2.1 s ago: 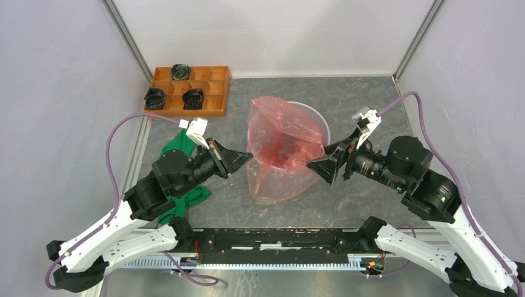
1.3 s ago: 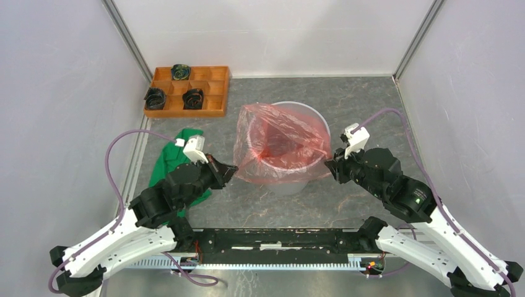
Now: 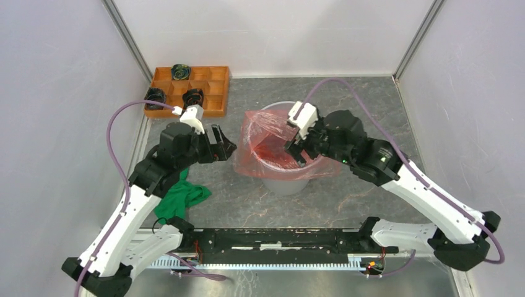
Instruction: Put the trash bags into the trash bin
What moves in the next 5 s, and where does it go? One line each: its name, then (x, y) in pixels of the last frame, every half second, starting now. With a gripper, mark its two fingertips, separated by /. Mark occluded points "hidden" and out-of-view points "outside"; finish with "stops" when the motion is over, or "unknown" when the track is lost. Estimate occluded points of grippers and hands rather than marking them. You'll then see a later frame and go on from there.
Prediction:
robot's left gripper: (214, 147)/(234, 145) (222, 144)/(234, 141) (231, 146)/(238, 144) (226, 117)/(239, 118) (250, 114)/(260, 115) (258, 110)/(260, 110) (260, 106)/(261, 105) (259, 104)/(259, 104) (258, 113)/(258, 113) (257, 124)/(257, 124) (256, 124)/(256, 124)
robot's right gripper: (285, 149)/(300, 127) (300, 125)/(300, 125) (312, 104)/(312, 104) (310, 103)/(310, 103) (315, 97)/(315, 97) (317, 96)/(317, 96) (320, 96)/(320, 96) (317, 104)/(317, 104) (323, 109)/(348, 100) (312, 127)/(328, 117) (318, 127)/(320, 126)

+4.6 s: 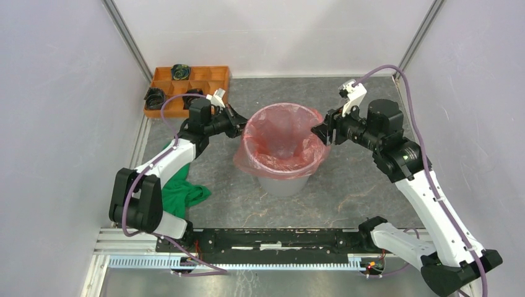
robot's left gripper: (257, 125)/(257, 125) (256, 124)/(256, 124) (256, 126)/(256, 126) (254, 130)/(254, 130) (222, 134)/(235, 130) (223, 163)/(237, 159) (244, 171)/(247, 168) stops
robot's right gripper: (312, 128)/(323, 121) (324, 128)/(324, 128) (335, 139)/(335, 139) (330, 144)/(330, 144) (330, 148)/(332, 148) (338, 132)/(356, 127) (288, 123)/(298, 113) (275, 155)/(279, 149) (269, 165)/(277, 155) (275, 178)/(288, 163) (263, 147)/(281, 131)

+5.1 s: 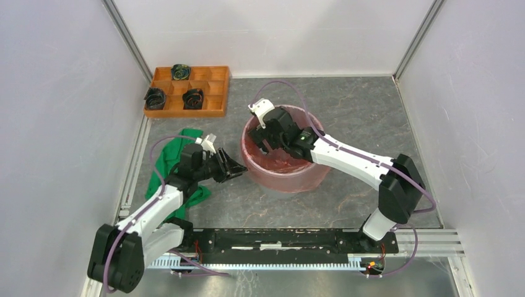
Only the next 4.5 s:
translucent red trash bag: (285, 149) (283, 148) (282, 146) (277, 141) (276, 139) (288, 145) (323, 165) (350, 185) stops
light grey trash bin: (284, 150) (283, 149) (282, 148) (277, 143) (276, 140) (288, 147) (322, 165) (349, 185) stops
robot's left gripper: (242, 172)/(246, 169) (227, 170)/(241, 162) (219, 161)/(234, 153) (215, 165)/(230, 155) (219, 154)/(231, 141) (240, 139)/(251, 128) (285, 154)/(298, 146) (311, 155)/(324, 147) (228, 109)/(245, 104) (167, 94)/(189, 99)
robot's right gripper: (262, 142)/(280, 127) (273, 153)/(292, 137) (272, 161)/(289, 145) (265, 153)/(282, 137) (273, 138)/(294, 122) (267, 122)/(290, 106) (294, 121)/(319, 106) (308, 126)/(335, 111) (314, 124)/(341, 109) (342, 109)/(375, 99)

